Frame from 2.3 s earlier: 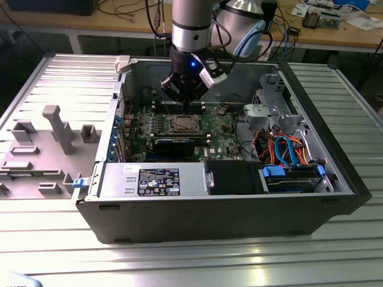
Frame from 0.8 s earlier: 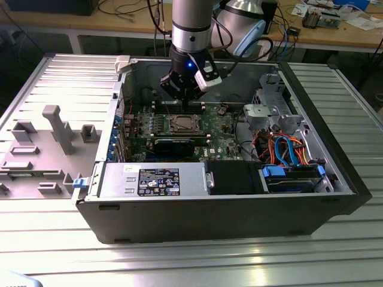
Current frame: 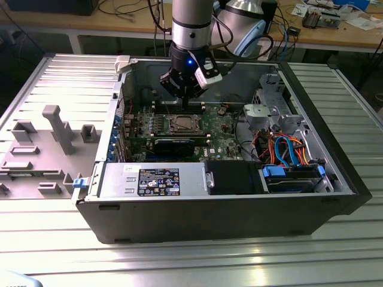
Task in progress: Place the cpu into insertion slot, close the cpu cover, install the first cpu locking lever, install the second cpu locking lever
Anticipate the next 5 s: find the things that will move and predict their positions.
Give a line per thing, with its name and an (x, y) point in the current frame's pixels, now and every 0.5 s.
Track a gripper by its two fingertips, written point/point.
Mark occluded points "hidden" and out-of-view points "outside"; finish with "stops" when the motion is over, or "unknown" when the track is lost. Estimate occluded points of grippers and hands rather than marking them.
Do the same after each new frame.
gripper: (185, 109)/(184, 109) (185, 106)/(185, 106) (185, 104)/(185, 104) (185, 104)/(185, 104) (184, 104)/(184, 104) (183, 104)/(182, 104) (181, 104)/(181, 104) (179, 104)/(179, 104) (177, 104)/(177, 104) (175, 104)/(175, 104) (173, 104)/(173, 104)

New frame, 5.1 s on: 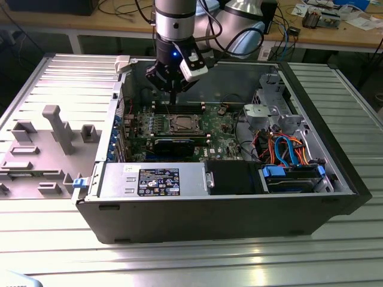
gripper: (173, 104)/(172, 104) (171, 104)/(171, 104) (169, 104)/(169, 104) (168, 104)/(167, 104) (165, 104)/(165, 104) (164, 104)/(164, 104) (162, 104)/(162, 104) (160, 104)/(160, 104) (159, 104)/(159, 104) stops

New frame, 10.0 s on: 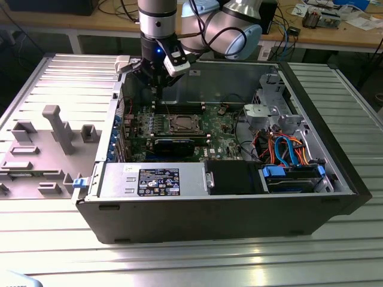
gripper: (160, 98)/(159, 98) (160, 98)/(160, 98) (161, 98)/(161, 98) (162, 99)/(162, 99) (163, 99)/(163, 99) (164, 99)/(164, 99) (165, 99)/(164, 99) (165, 99)/(165, 99) stops

